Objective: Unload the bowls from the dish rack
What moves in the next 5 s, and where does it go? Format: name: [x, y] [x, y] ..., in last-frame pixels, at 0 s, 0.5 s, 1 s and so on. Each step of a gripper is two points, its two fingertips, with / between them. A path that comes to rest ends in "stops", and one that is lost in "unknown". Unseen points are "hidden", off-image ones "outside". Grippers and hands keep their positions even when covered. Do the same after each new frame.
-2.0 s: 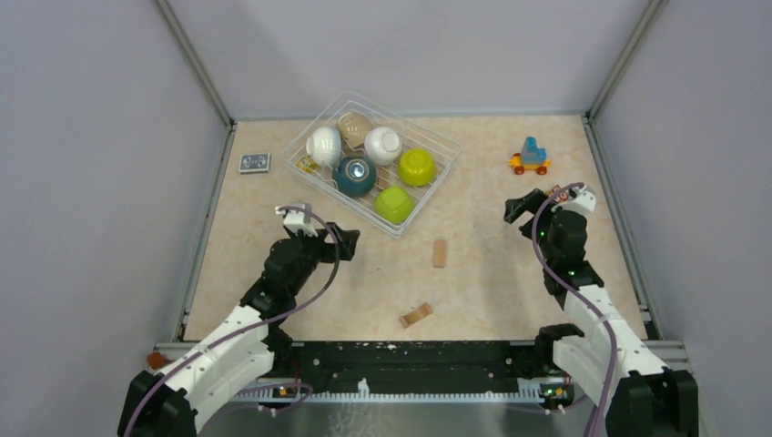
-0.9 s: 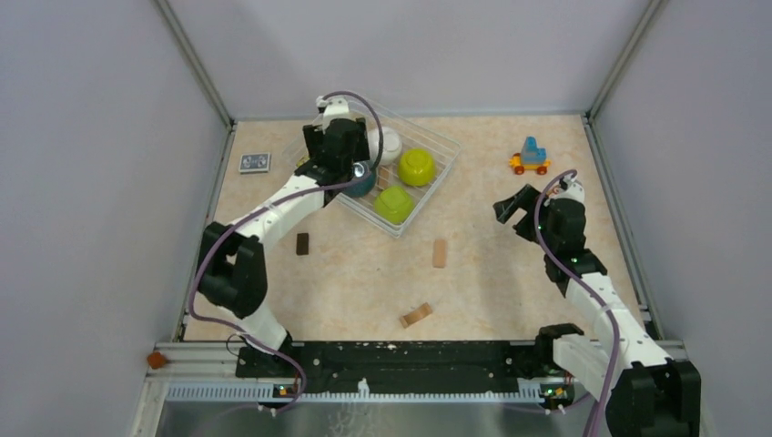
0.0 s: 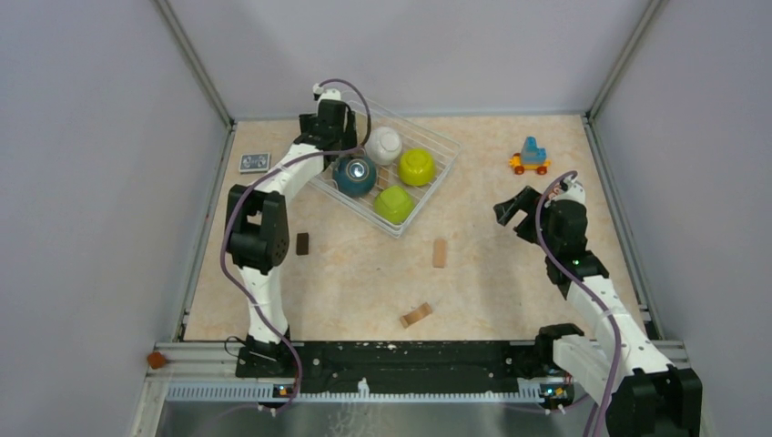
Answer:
robot's left gripper: [314, 144]/[344, 142] [313, 146]/[339, 144] [314, 145]/[338, 144] [316, 138]/[340, 141] [318, 133]/[342, 137] [318, 122]/[337, 122] [301, 133]/[330, 127] [281, 150]/[303, 140] [278, 156]/[294, 147] [286, 156]/[289, 154] [292, 155]/[292, 155]

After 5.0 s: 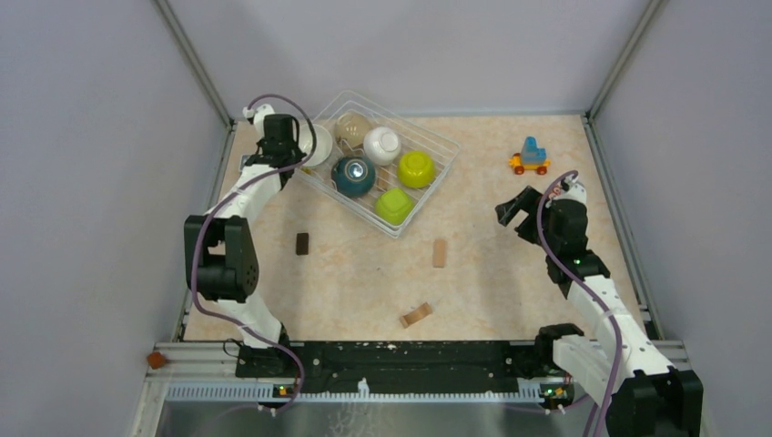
cream-white ribbed bowl: [315, 145] [357, 147] [398, 160] [440, 190] [456, 190] [478, 186] [491, 178] [489, 162] stops
robot's left gripper: [292, 155]/[292, 155] [321, 144]/[321, 144] [388, 163]/[388, 163] [419, 184]/[419, 184] [429, 185]/[429, 185] [436, 180]/[454, 185] [396, 161]/[428, 164] [357, 176]/[391, 175] [346, 179]/[380, 177] [346, 177]/[379, 175] [337, 172]/[369, 170]
robot's right gripper: [498, 206]/[525, 221] [496, 191]/[523, 204] [466, 185]/[495, 191] [466, 187]/[483, 190] [471, 194]/[477, 195] [490, 198]/[491, 198] [514, 189]/[515, 189] [508, 172]/[509, 173] [500, 169]/[513, 178] [509, 152]/[532, 166] [473, 175]/[498, 181]

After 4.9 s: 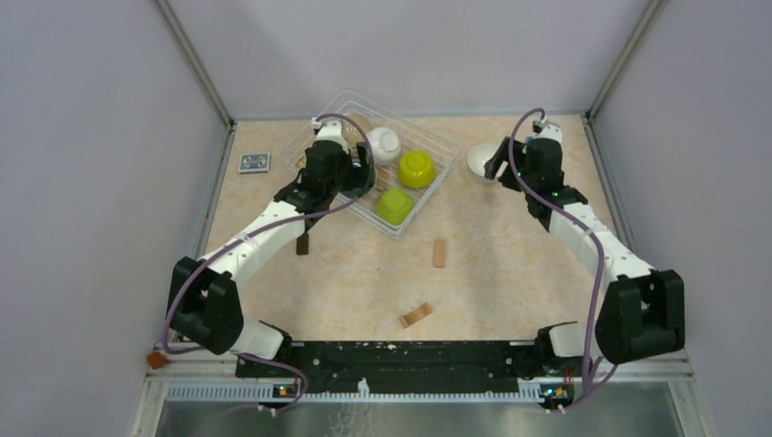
teal bowl: [355, 175] [355, 175] [355, 175] [355, 175] [355, 175] [356, 176] [375, 179] [382, 177] stops
robot's left gripper: [339, 172]/[371, 169] [334, 166]/[362, 163] [330, 161]/[354, 155] [328, 166]/[352, 159] [332, 167]/[356, 159] [337, 167]/[359, 159] [356, 169]/[376, 163] [357, 170]/[379, 165] [346, 146]/[374, 147] [358, 137]/[385, 138] [364, 143]/[389, 141]
robot's right gripper: [487, 164]/[511, 173] [466, 184]/[493, 186] stops

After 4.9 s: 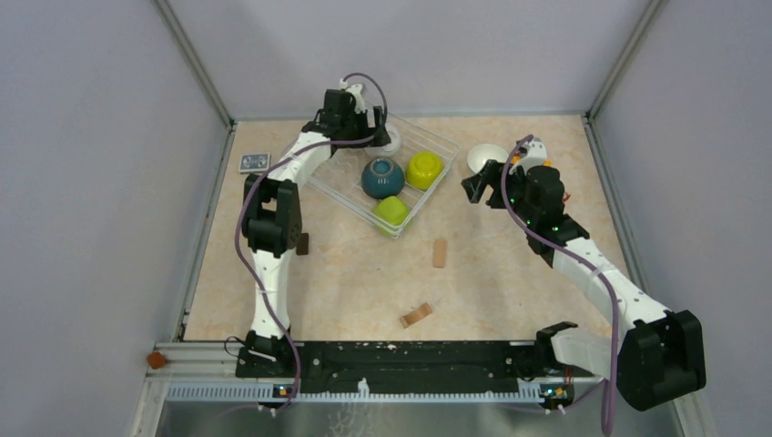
plain white bowl: [382, 139] [384, 139] [388, 140] [391, 141] [392, 140] [394, 138] [406, 147] [423, 159] [458, 182] [482, 219] [492, 244]
robot's left gripper: [363, 142]/[389, 140] [365, 142]/[386, 138] [371, 136]/[388, 133] [379, 140]/[398, 138] [378, 140]/[396, 139] [381, 139]/[398, 139] [384, 134]/[400, 135] [406, 151]/[424, 158] [444, 177]/[460, 193] [458, 206]/[470, 226] [468, 218]/[477, 241]
robot's right gripper: [464, 180]/[490, 182] [464, 180]/[490, 182] [464, 182]/[491, 184] [465, 181]/[492, 183] [466, 180]/[493, 182] [466, 180]/[492, 182] [465, 182]/[491, 183] [475, 178]/[503, 184] [510, 183]/[537, 200] [516, 193]/[539, 214] [509, 200]/[531, 220]

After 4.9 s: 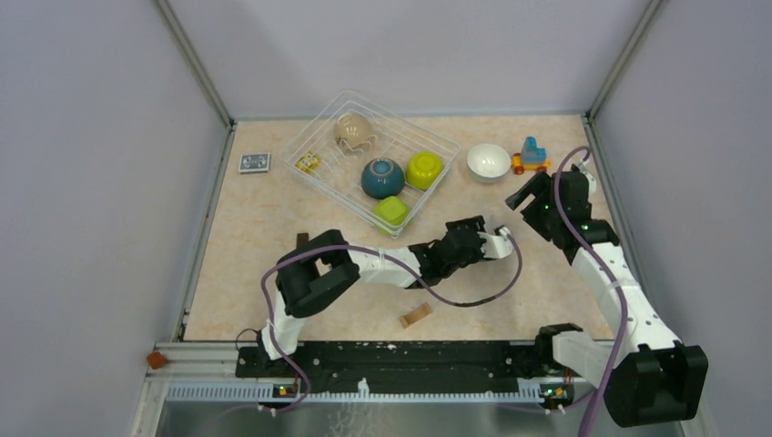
plain white bowl: [492, 244] [494, 244] [490, 240] [485, 236] [493, 225] [515, 198] [523, 196] stops
robot's left gripper: [468, 220]/[476, 240] [479, 222]/[488, 251] [471, 235]/[481, 262] [448, 211]/[465, 236] [411, 196]/[437, 216] [384, 200]/[415, 216] [376, 209]/[409, 220] [373, 206]/[405, 217] [371, 209]/[403, 218] [361, 190]/[395, 195] [345, 181]/[378, 179]
robot's right gripper: [510, 200]/[532, 219] [509, 206]/[531, 226] [507, 224]/[520, 235] [498, 234]/[506, 241] [509, 237]/[510, 237] [530, 208]/[530, 209] [540, 212]/[540, 213] [536, 207]/[543, 217] [543, 185]/[555, 201] [495, 178]/[517, 186] [470, 207]/[495, 209]

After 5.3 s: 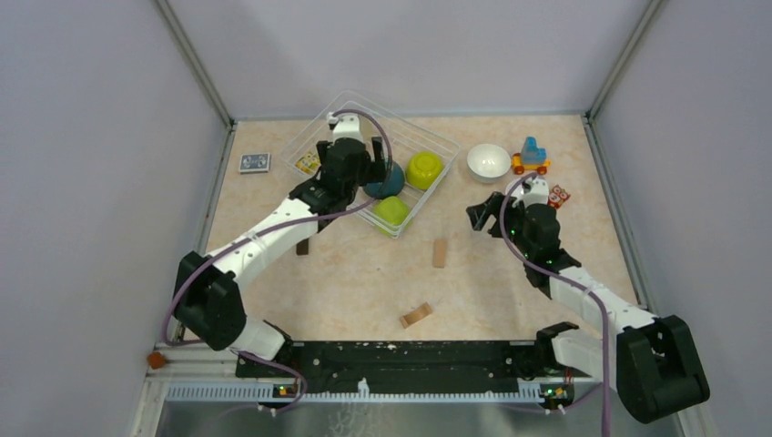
beige bowl: [352, 130] hidden hidden hidden hidden hidden hidden hidden hidden hidden [374, 158]
robot's left gripper: [344, 164]/[378, 161] [336, 147]/[368, 146] [345, 128]/[376, 133] [349, 123]/[376, 136] [343, 124]/[369, 138] [341, 120]/[365, 132] [334, 112]/[358, 123] [321, 116]/[348, 122] [324, 125]/[356, 124] [347, 154]/[374, 153] [364, 163]/[387, 163]
robot's right gripper: [469, 207]/[493, 211] [478, 205]/[504, 213] [480, 206]/[506, 215] [481, 205]/[506, 213] [481, 206]/[507, 214] [481, 207]/[507, 215] [481, 207]/[507, 215] [481, 208]/[507, 216] [459, 195]/[489, 203] [435, 194]/[467, 199] [422, 197]/[448, 202]

